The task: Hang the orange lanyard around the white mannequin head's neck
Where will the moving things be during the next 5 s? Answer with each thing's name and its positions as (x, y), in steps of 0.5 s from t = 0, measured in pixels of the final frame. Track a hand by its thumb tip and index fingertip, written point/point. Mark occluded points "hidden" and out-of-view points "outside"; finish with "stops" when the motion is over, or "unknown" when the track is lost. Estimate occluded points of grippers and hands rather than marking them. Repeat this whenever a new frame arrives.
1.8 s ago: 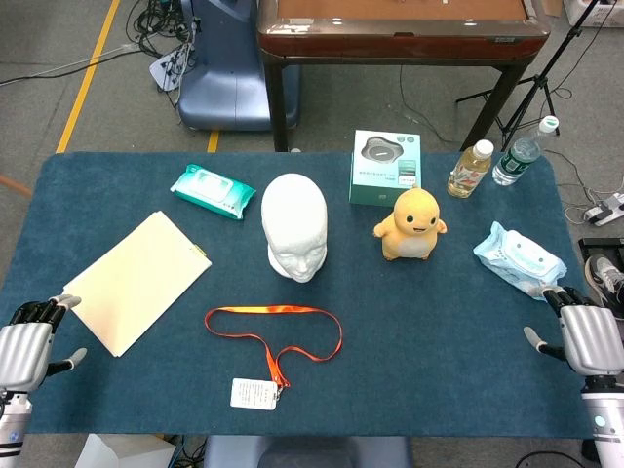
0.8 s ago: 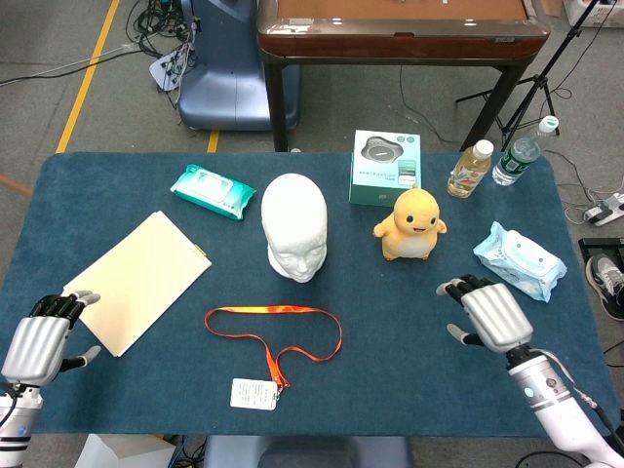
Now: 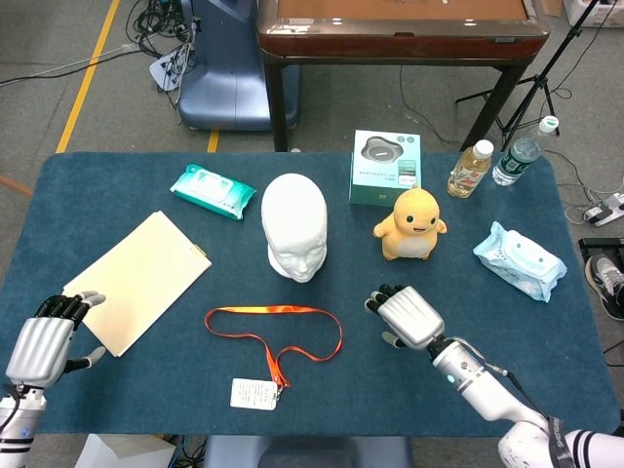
left robot hand: (103, 349)/(103, 298) (99, 352)/(97, 301) (94, 354)/(91, 302) (89, 355)/(85, 303) (87, 355)/(82, 304) (86, 356)/(82, 305) (86, 356)/(81, 305) (87, 354)/(83, 304) (99, 346)/(100, 295) (130, 327)/(136, 293) (170, 323)/(179, 306)
right robot hand: (384, 335)/(367, 308) (361, 338)/(339, 314) (347, 337)/(326, 319) (340, 335)/(320, 322) (341, 334)/(323, 322) (339, 335)/(324, 325) (336, 333)/(323, 325) (334, 332)/(324, 325) (328, 330)/(323, 324) (330, 324)/(325, 318) (333, 322)/(328, 316)

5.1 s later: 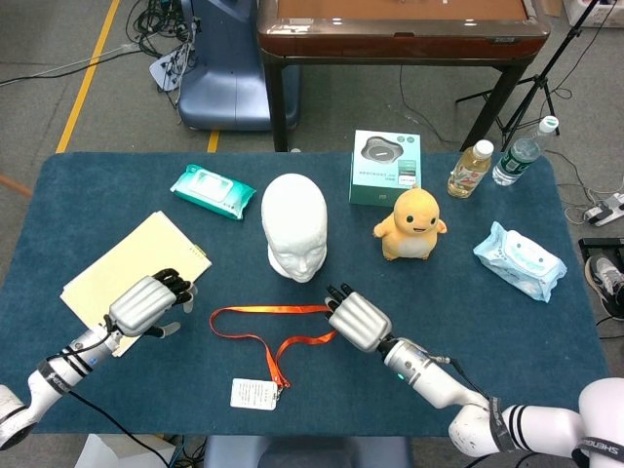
left robot hand: (178, 326)/(188, 309) (197, 328)/(211, 311) (205, 329)/(216, 314) (206, 327)/(216, 313) (207, 327)/(215, 315) (210, 330)/(219, 317) (212, 330)/(219, 319) (213, 330)/(216, 322) (214, 330)/(215, 323) (212, 328)/(213, 322) (207, 326)/(207, 321)

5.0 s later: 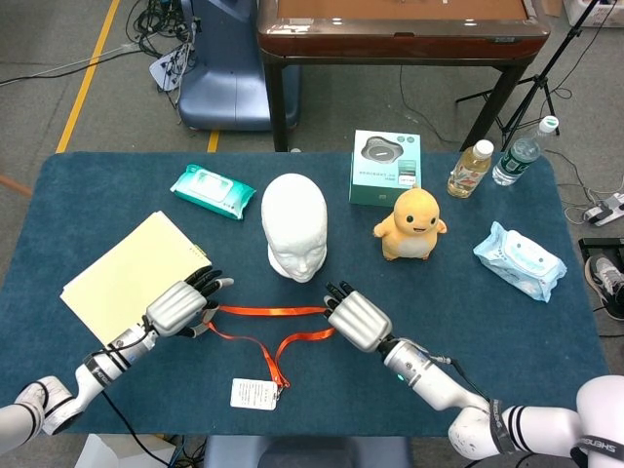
orange lanyard with white badge: (270, 348) (260, 343) (261, 312) (271, 282) (276, 251) (288, 233) (294, 230) (295, 231) (295, 228) (295, 222) (293, 220)
left robot hand: (207, 326)/(207, 321) (200, 319)/(199, 314) (205, 289)/(203, 283) (207, 258)/(205, 251) (207, 226)/(204, 219) (204, 220)/(201, 214) (202, 218)/(199, 212) (204, 217)/(202, 211) (206, 209)/(204, 203) (207, 197)/(204, 192) (209, 191)/(207, 186)
right robot hand: (331, 320)/(327, 314) (324, 323)/(318, 315) (329, 306)/(323, 298) (336, 277)/(330, 267) (338, 242)/(333, 228) (366, 217)/(361, 202) (381, 211)/(377, 195) (383, 210)/(379, 193) (383, 205)/(380, 188) (379, 199)/(377, 181) (377, 196)/(375, 177)

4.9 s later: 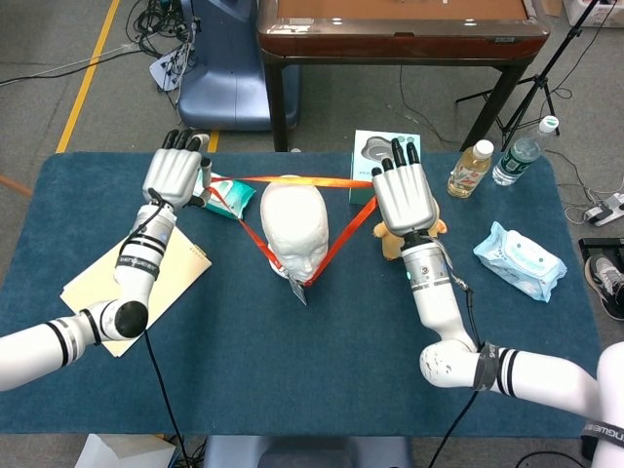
orange lanyard with white badge: (293, 220) (292, 220) (287, 223) (280, 228) (273, 237) (266, 250) stops
left robot hand: (209, 192)/(207, 186) (209, 190)/(207, 184) (209, 189)/(209, 180) (210, 192)/(212, 171) (206, 200)/(213, 156) (197, 211)/(203, 150) (169, 220)/(167, 154) (120, 247)/(111, 179) (92, 274)/(79, 207) (79, 311)/(68, 246) (76, 351)/(61, 285)
right robot hand: (377, 196)/(375, 176) (374, 197)/(372, 177) (366, 199)/(364, 179) (353, 203)/(350, 181) (346, 208)/(340, 176) (349, 212)/(338, 169) (376, 229)/(363, 168) (448, 246)/(436, 180) (501, 272)/(494, 208) (524, 300)/(522, 245) (537, 327)/(542, 280)

